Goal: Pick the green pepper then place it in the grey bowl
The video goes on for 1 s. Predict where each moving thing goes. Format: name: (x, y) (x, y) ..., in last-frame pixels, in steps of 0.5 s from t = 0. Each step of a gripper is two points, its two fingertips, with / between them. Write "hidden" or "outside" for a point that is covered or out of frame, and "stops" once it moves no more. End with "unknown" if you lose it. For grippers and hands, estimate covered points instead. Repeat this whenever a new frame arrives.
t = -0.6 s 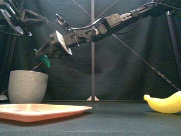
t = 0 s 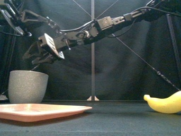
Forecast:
right gripper: (23, 58)/(32, 63) (37, 60)/(45, 62) (61, 53)/(65, 56)

